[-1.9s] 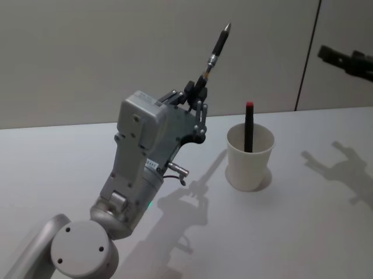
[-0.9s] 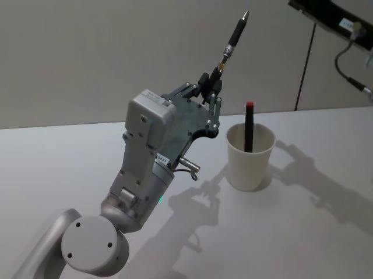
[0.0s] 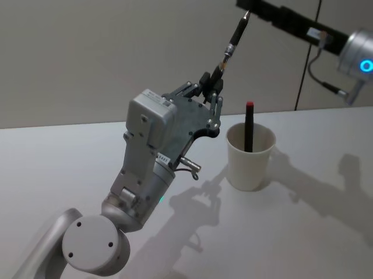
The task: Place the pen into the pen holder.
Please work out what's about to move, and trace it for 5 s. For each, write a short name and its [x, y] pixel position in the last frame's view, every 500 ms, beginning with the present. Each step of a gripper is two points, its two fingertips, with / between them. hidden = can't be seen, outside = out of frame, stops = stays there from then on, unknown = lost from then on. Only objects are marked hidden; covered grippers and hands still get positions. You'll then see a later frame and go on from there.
robot's right gripper: outside/[262, 9] [205, 15]/[227, 25] [199, 27]/[221, 36] [204, 25]/[225, 36] [215, 24]/[235, 37] [221, 17]/[236, 35] [219, 14]/[231, 35] [218, 20]/[229, 41] [218, 21]/[229, 41] [220, 25]/[226, 36] [224, 30]/[225, 33]

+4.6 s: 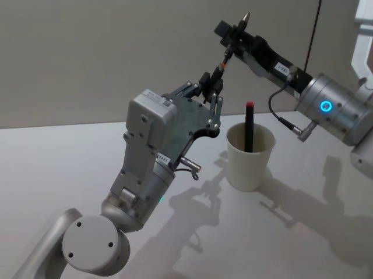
black and silver pen: [226, 59] [226, 59] [227, 59] [227, 60] [227, 60] [242, 44] [268, 34] [281, 50] [282, 85] [280, 96] [271, 92]
robot's left gripper: [209, 78]/[218, 82] [209, 78]/[218, 83] [209, 78]/[218, 82] [206, 75]/[221, 83] [196, 69]/[233, 88] [191, 68]/[237, 91] [191, 68]/[237, 91] [186, 68]/[231, 91] [164, 67]/[209, 89] [156, 66]/[201, 88] [153, 66]/[198, 88]
robot's right gripper: [220, 26]/[226, 36] [224, 30]/[225, 33] [224, 30]/[225, 33] [224, 31]/[225, 34] [224, 31]/[225, 34] [237, 14]/[240, 17] [262, 1]/[266, 3] [270, 25]/[274, 25] [267, 63]/[272, 62] [265, 76]/[270, 74] [256, 72]/[261, 70]

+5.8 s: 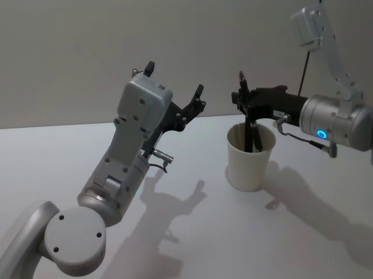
black and silver pen: [251, 114] [245, 128] [241, 137] stops
robot's left gripper: [152, 66]/[197, 88] [152, 66]/[197, 88] [152, 66]/[197, 88] [152, 66]/[197, 88] [152, 66]/[197, 88] [152, 66]/[197, 88] [157, 85]/[198, 105] [155, 98]/[192, 117] stops
robot's right gripper: [235, 95]/[239, 93] [227, 101]/[238, 95] [219, 105]/[244, 91] [227, 77]/[261, 58] [263, 16]/outside outside [291, 3]/outside [287, 46]/[332, 29] [286, 90]/[328, 76] [287, 125]/[327, 113] [287, 129]/[327, 117]

